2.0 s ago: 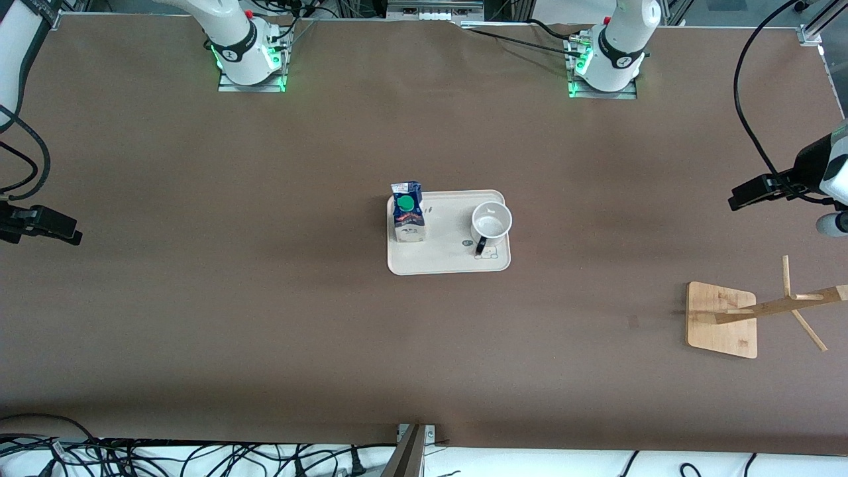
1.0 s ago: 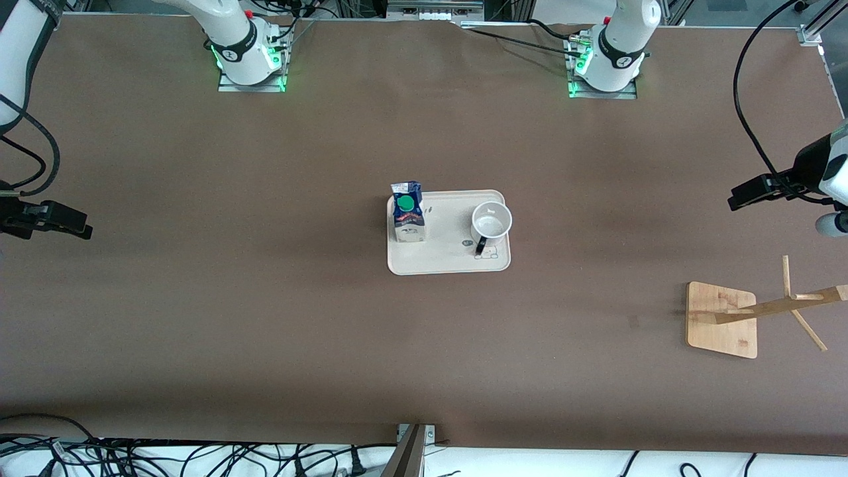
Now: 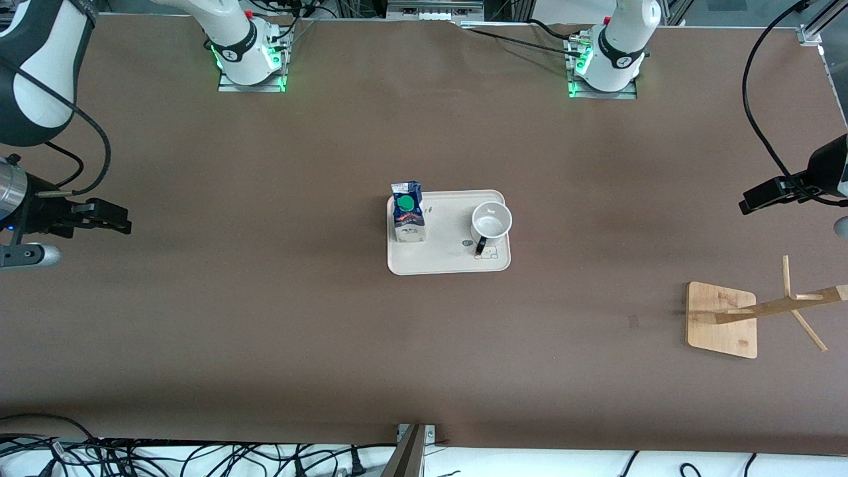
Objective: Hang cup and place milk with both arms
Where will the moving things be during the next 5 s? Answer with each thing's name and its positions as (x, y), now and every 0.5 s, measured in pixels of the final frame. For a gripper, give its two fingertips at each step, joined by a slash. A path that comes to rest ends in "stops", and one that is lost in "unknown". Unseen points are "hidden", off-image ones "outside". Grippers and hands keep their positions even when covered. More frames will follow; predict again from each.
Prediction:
robot's left gripper: (745, 208)/(796, 198) (738, 206)/(790, 202) (737, 204)/(791, 204) (725, 203)/(778, 204) (716, 201)/(768, 204) (713, 206)/(765, 208) (714, 215)/(765, 216) stops
robot's right gripper: (73, 232)/(126, 228) (74, 230)/(128, 227) (77, 233)/(128, 229) (58, 205)/(111, 205) (54, 175)/(105, 176) (75, 164)/(130, 170) (78, 173)/(129, 180) (81, 179)/(129, 185) (142, 188)/(190, 191) (240, 208)/(287, 207) (324, 200)/(367, 205)

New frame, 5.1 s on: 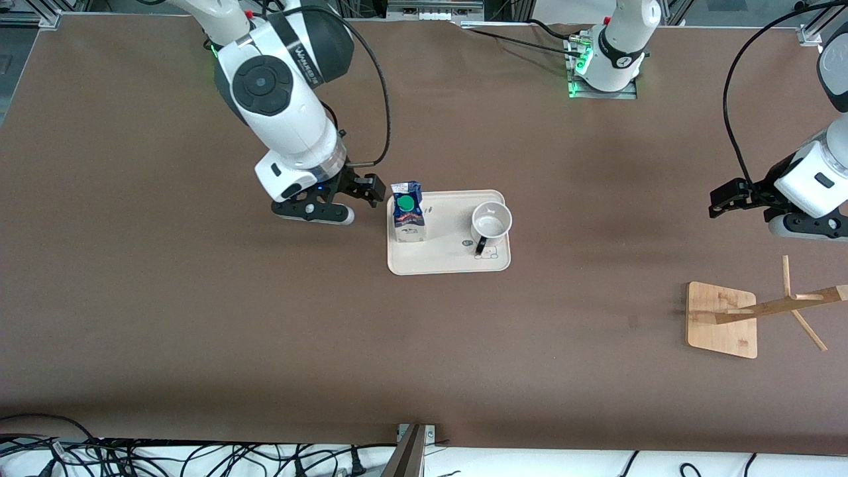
blue and white milk carton: (408, 212) (408, 212) (408, 212) (408, 212) (408, 213) (408, 215) (410, 215) (411, 215) (413, 217) (406, 214) (370, 212)
robot's left gripper: (713, 213)/(763, 217) (712, 213)/(762, 217) (712, 213)/(762, 217) (712, 212)/(762, 216) (710, 212)/(759, 216) (710, 212)/(759, 216) (710, 212)/(759, 216) (710, 212)/(759, 216) (709, 214)/(758, 216) (658, 208)/(708, 214) (577, 195)/(620, 206)
robot's right gripper: (330, 199)/(373, 204) (357, 198)/(399, 199) (384, 202)/(424, 201) (384, 205)/(424, 202) (383, 207)/(423, 203) (380, 215)/(419, 211) (386, 219)/(426, 214) (398, 220)/(419, 217) (405, 220)/(418, 218) (398, 215)/(410, 214) (354, 211)/(368, 208)

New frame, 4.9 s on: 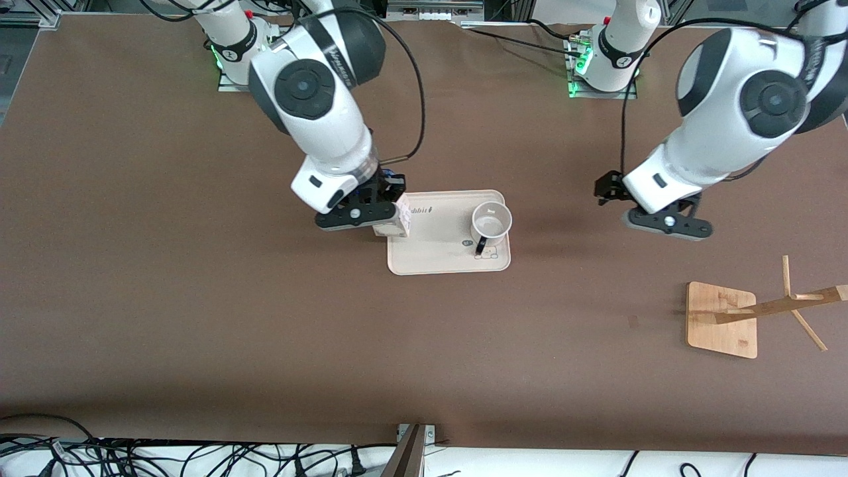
blue and white milk carton: (390, 211) (319, 217) (274, 206) (229, 194) (216, 201) (212, 211) (208, 220) stops
white smiley mug with black handle: (490, 224) (490, 224) (490, 224) (490, 224) (495, 227) (500, 231) (522, 238) (612, 253) (702, 268) (756, 279) (764, 284)
robot's left gripper: (600, 200)/(646, 209) (524, 189)/(563, 199) (476, 179)/(511, 194) (467, 183)/(499, 199) (461, 187)/(490, 203) (475, 199)/(480, 202) (500, 222)/(502, 223) (614, 236)/(617, 236) (706, 251)/(710, 251) (748, 257)/(752, 258) (766, 258)/(770, 259)
robot's right gripper: (369, 209)/(382, 208) (295, 221)/(309, 219) (219, 207)/(233, 206) (197, 202)/(211, 200) (182, 211)/(195, 209) (179, 223)/(194, 219) (164, 226)/(199, 218) (155, 226)/(193, 218) (146, 217)/(186, 210) (138, 205)/(179, 197) (55, 183)/(109, 178)

